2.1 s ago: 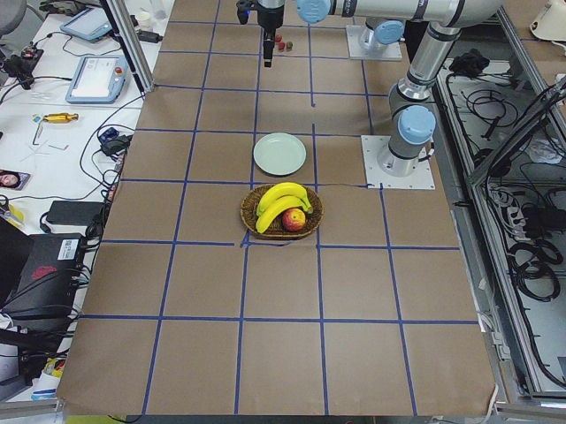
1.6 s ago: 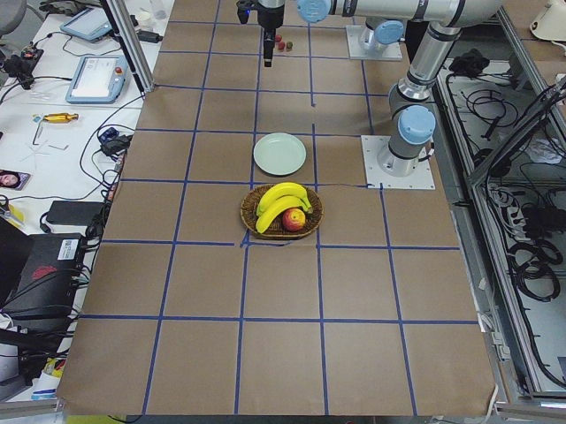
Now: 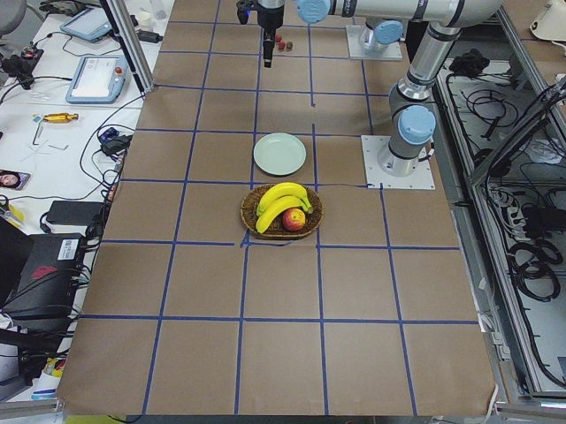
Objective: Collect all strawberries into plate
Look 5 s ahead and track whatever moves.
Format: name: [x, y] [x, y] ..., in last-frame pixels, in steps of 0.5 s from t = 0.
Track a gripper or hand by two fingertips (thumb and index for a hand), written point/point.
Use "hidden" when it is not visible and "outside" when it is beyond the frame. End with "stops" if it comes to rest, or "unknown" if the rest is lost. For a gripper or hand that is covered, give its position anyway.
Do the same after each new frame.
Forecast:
red strawberry: [278, 38] [278, 38] [278, 38] [278, 38] [278, 38] [278, 38] hidden hidden hidden hidden [266, 68]
robot's right gripper: outside [266, 3]/outside [273, 25]/[270, 15] [279, 39]/[276, 28] [282, 40]/[280, 30] [281, 43]/[280, 33] [280, 43]/[279, 36] [276, 39]/[275, 35] [265, 37]/[265, 33] [266, 63]/[265, 58] [265, 87]/[265, 82]

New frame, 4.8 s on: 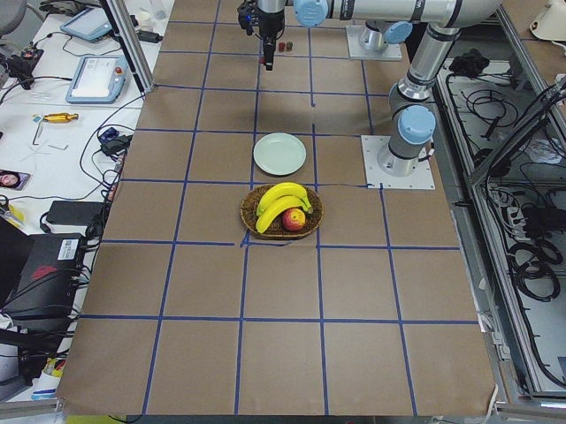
red strawberry: [263, 60] [270, 82] [278, 103] stops
red strawberry: [281, 46] hidden hidden hidden hidden [281, 46] [281, 46] [281, 46] [281, 46] [278, 52] [272, 62]
robot's right gripper: [264, 78]/[264, 74] [269, 98]/[269, 93] [282, 108]/[282, 103] [284, 108]/[284, 98] [278, 90]/[278, 78] [271, 60]/[269, 47] [276, 47]/[271, 37] [282, 52]/[277, 43] [283, 53]/[278, 46] [281, 50]/[279, 47] [274, 56]/[273, 52]

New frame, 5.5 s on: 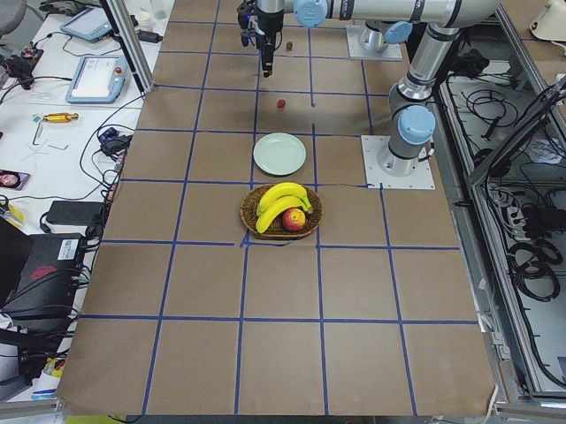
red strawberry: [266, 73] [270, 90] [273, 107] [274, 112] stops
robot's right gripper: [266, 78]/[267, 74] [262, 99]/[263, 95] [270, 115]/[271, 111] [274, 117]/[275, 110] [270, 98]/[272, 86] [270, 65]/[269, 53] [281, 50]/[277, 39] [286, 50]/[280, 39] [290, 52]/[284, 42] [292, 52]/[287, 44] [292, 51]/[289, 46]

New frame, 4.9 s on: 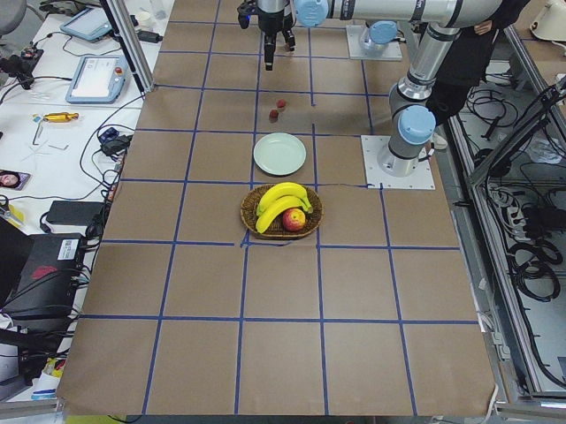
dark strawberry with green top: [289, 45] [286, 45] [281, 51] [274, 69] [267, 88] [268, 92] [268, 96] [269, 99] [269, 99] hidden hidden
person's hand: [485, 28]/[478, 33] outside outside outside [537, 18]/[533, 25] outside outside outside outside outside outside
robot's left gripper: [269, 71]/[271, 55] [269, 71]/[271, 55] [269, 71]/[271, 55] [269, 71]/[271, 54] [269, 71]/[271, 55] [269, 71]/[271, 55] [269, 71]/[271, 54] [269, 72]/[271, 55] [270, 75]/[272, 59] [272, 77]/[273, 61] [269, 84]/[270, 67]
robot's right gripper: [292, 51]/[289, 46] [290, 50]/[287, 46] [279, 56]/[278, 52] [269, 77]/[269, 73] [268, 94]/[269, 90] [271, 102]/[271, 97] [270, 94]/[271, 83] [273, 44]/[274, 32] outside outside outside

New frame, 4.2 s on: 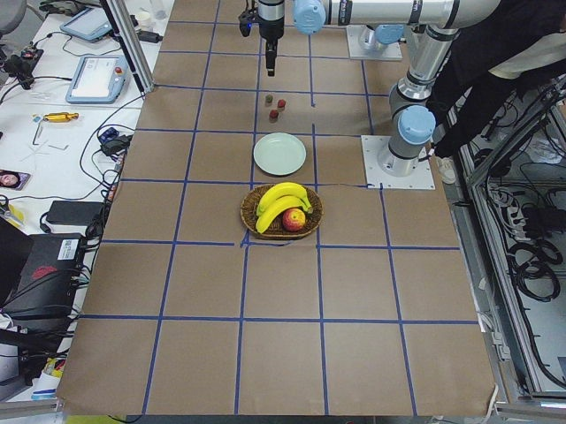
red strawberry: [274, 114] [274, 114] [274, 114] [274, 114] [274, 114] [274, 114] [274, 114] [274, 114] [277, 120] [281, 129] [288, 138]
person's hand: outside outside outside [561, 44]/[564, 51] [561, 49]/[564, 57] [561, 52]/[564, 62] [559, 55]/[562, 66] [558, 57]/[561, 70] [558, 62]/[562, 75] [555, 61]/[558, 75] [545, 40]/[539, 56]
robot's left gripper: [271, 77]/[273, 60] [270, 78]/[272, 61] [270, 93]/[270, 77] [269, 109]/[267, 94] [268, 118]/[268, 104] [275, 121]/[275, 109] [276, 120]/[277, 114] [274, 118]/[274, 113] [280, 127]/[280, 122] [288, 147]/[289, 141] [289, 152]/[290, 144]

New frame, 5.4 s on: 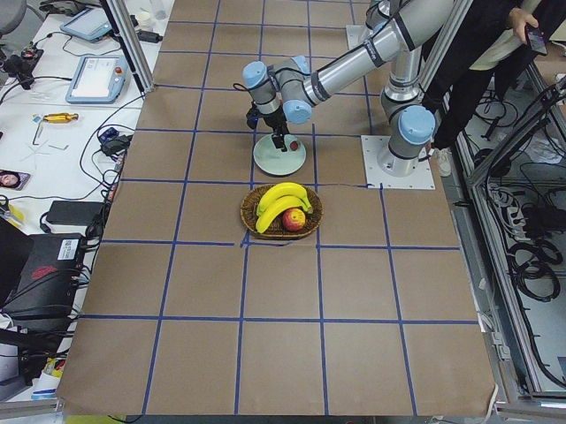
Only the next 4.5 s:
red strawberry: hidden [281, 104] [281, 104] [281, 104] [281, 103] [281, 103] [280, 104] [280, 116] [282, 132] [280, 142]
person's hand: [537, 25]/[525, 42] [544, 15]/[534, 33] outside outside outside outside outside outside outside outside
robot's left gripper: [284, 149]/[286, 133] [277, 125]/[280, 111] [278, 110]/[280, 98] [279, 108]/[281, 97] [280, 110]/[282, 99] [280, 108]/[281, 103] [277, 106]/[278, 101] [280, 118]/[280, 113] [283, 140]/[283, 134] [281, 146]/[281, 137]

